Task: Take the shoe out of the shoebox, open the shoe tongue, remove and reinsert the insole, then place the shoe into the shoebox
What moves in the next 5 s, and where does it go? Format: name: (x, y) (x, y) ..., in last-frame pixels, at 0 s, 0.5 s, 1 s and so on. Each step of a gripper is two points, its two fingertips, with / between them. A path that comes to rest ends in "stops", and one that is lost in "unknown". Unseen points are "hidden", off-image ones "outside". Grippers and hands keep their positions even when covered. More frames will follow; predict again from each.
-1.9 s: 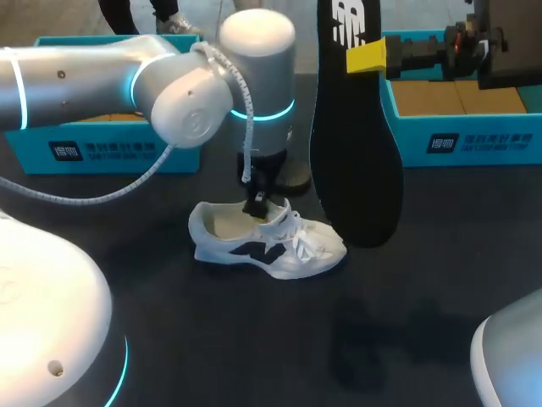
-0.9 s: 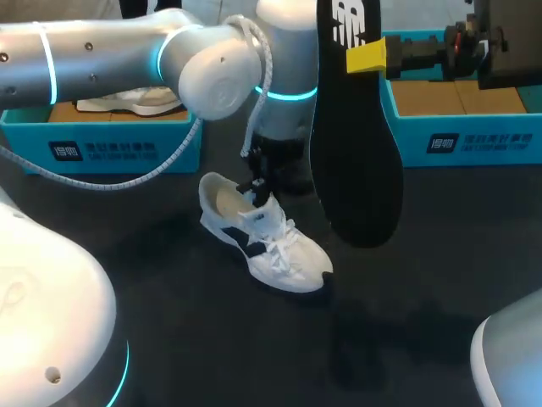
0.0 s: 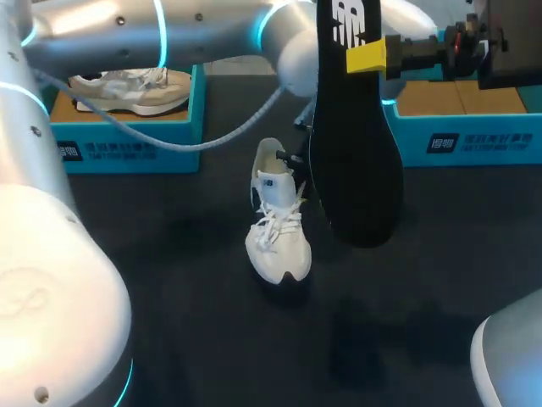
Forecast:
black and blue insole: (355, 120) (355, 120) (355, 120) (355, 120) (355, 120) (355, 120) (356, 120) (355, 111) (355, 101) (350, 94) (323, 97)
robot's left gripper: (288, 203)/(287, 203) (293, 205)/(291, 205) (292, 216)/(291, 216) (313, 208)/(287, 202) (318, 177)/(276, 175) (302, 152)/(255, 154) (293, 130)/(242, 137) (276, 113)/(228, 126) (249, 102)/(210, 123) (217, 100)/(193, 131) (202, 95)/(194, 134)
robot's right gripper: (347, 63)/(348, 64) (347, 63)/(348, 64) (347, 63)/(348, 64) (347, 63)/(348, 64) (347, 63)/(348, 64) (347, 63)/(348, 64) (348, 63)/(348, 64) (364, 44)/(364, 45) (367, 37)/(367, 38) (348, 42)/(348, 43) (327, 53)/(327, 54)

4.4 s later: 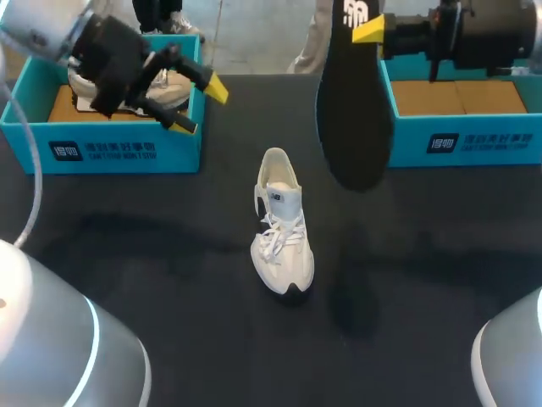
black and blue insole: (355, 93) (328, 97) (302, 100) (275, 103) (259, 114) (265, 131) (257, 135) (257, 134) (257, 133) (257, 131) (254, 130)
robot's left gripper: (223, 100)/(196, 129) (204, 97)/(194, 135) (192, 100)/(192, 141) (198, 106)/(200, 147) (202, 105)/(201, 148) (206, 113)/(201, 153) (226, 105)/(226, 144) (238, 107)/(240, 131) (252, 118)/(252, 121) stops
robot's right gripper: (352, 39)/(352, 40) (332, 51)/(332, 53) (306, 58)/(307, 59) (271, 57)/(271, 58) (256, 68)/(257, 70) (260, 86)/(260, 88) (252, 89)/(252, 91) (252, 89)/(252, 90) (253, 89)/(253, 90) (257, 77)/(263, 101) (297, 71)/(306, 114)

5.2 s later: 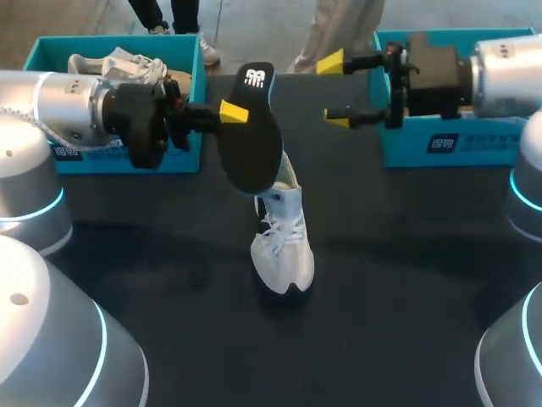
black and blue insole: (251, 130) (246, 125) (242, 121) (241, 122) (241, 124) (240, 125) (242, 111) (240, 106) (239, 103) (240, 105) (240, 107)
robot's left gripper: (247, 118)/(247, 121) (242, 114)/(243, 117) (238, 108)/(238, 111) (239, 108)/(239, 110) (240, 110)/(240, 113) (236, 112)/(236, 116) (237, 109)/(237, 113) (236, 105)/(236, 108) (236, 104)/(235, 107) stops
robot's right gripper: (317, 71)/(324, 112) (343, 81)/(347, 122) (341, 98)/(345, 139) (342, 102)/(346, 143) stops

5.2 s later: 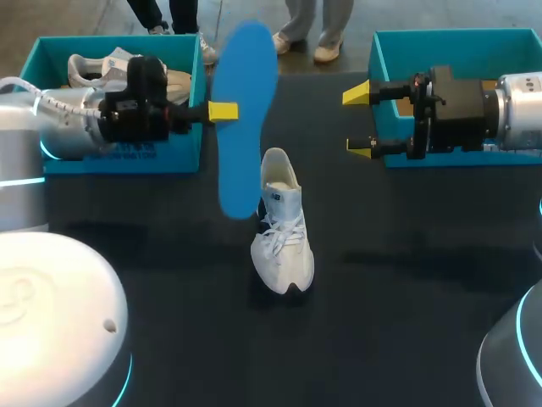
black and blue insole: (243, 117) (247, 126) (251, 130) (253, 134) (255, 139) (257, 143) (256, 145) (254, 146) (253, 146) (250, 146) (247, 145)
robot's left gripper: (238, 110)/(237, 110) (243, 113)/(242, 111) (248, 114)/(247, 112) (252, 118)/(251, 116) (254, 123)/(253, 121) (253, 124)/(252, 122) (252, 127)/(251, 125) (250, 128)/(249, 126) (250, 127)/(249, 125) (247, 127)/(246, 125) (243, 126)/(242, 124)
robot's right gripper: (343, 102)/(347, 143) (339, 103)/(347, 143) (320, 89)/(344, 127) (299, 77)/(336, 112) (274, 74)/(324, 103) (246, 84)/(304, 104) (233, 88)/(294, 98) (228, 91)/(289, 96) (225, 84)/(286, 90) (256, 85)/(314, 98) (284, 93)/(338, 112)

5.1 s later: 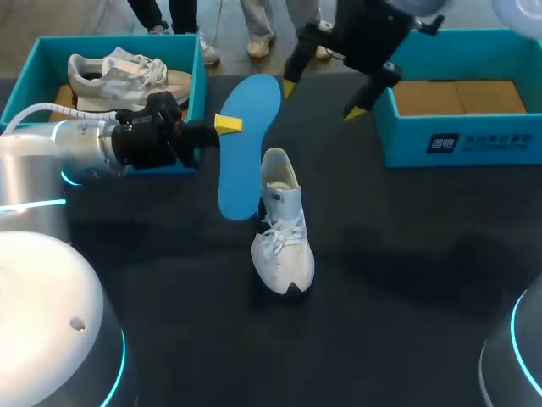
black and blue insole: (246, 145) (243, 143) (240, 141) (240, 139) (239, 134) (233, 111) (235, 101) (235, 94) (235, 105) (240, 119) (246, 128)
robot's left gripper: (242, 127)/(241, 124) (239, 127)/(238, 125) (236, 122)/(235, 120) (234, 120)/(233, 118) (234, 117)/(233, 115) (227, 104)/(226, 104) (230, 106)/(230, 108) (229, 102)/(228, 104) (234, 113)/(234, 116) (239, 115)/(239, 118) (240, 119)/(240, 122)
robot's right gripper: (289, 95)/(342, 114) (307, 98)/(351, 124) (319, 106)/(350, 137) (331, 112)/(346, 146) (338, 118)/(344, 152) stops

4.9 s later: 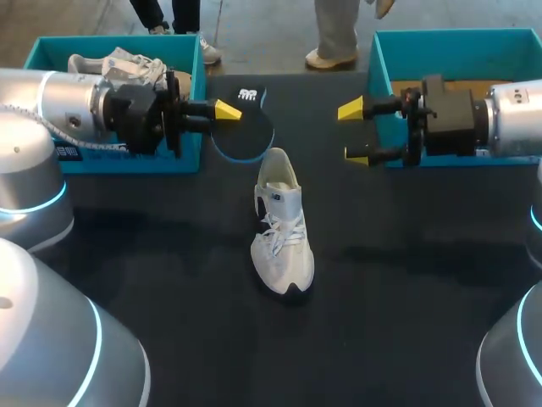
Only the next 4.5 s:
black and blue insole: (244, 128) (252, 128) (261, 127) (269, 127) (274, 126) (279, 124) (287, 122) (293, 116) stops
robot's left gripper: (240, 117)/(240, 120) (241, 124)/(241, 127) (253, 124)/(253, 126) (264, 120)/(264, 122) (273, 118)/(273, 120) (275, 117)/(275, 120) (258, 113)/(258, 140) (233, 129)/(226, 155) stops
robot's right gripper: (338, 117)/(345, 152) (335, 117)/(341, 152) (308, 116)/(316, 151) (283, 118)/(290, 146) (274, 123)/(279, 139) (277, 130)/(278, 131) (285, 133)/(285, 134) (292, 127)/(293, 128) stops

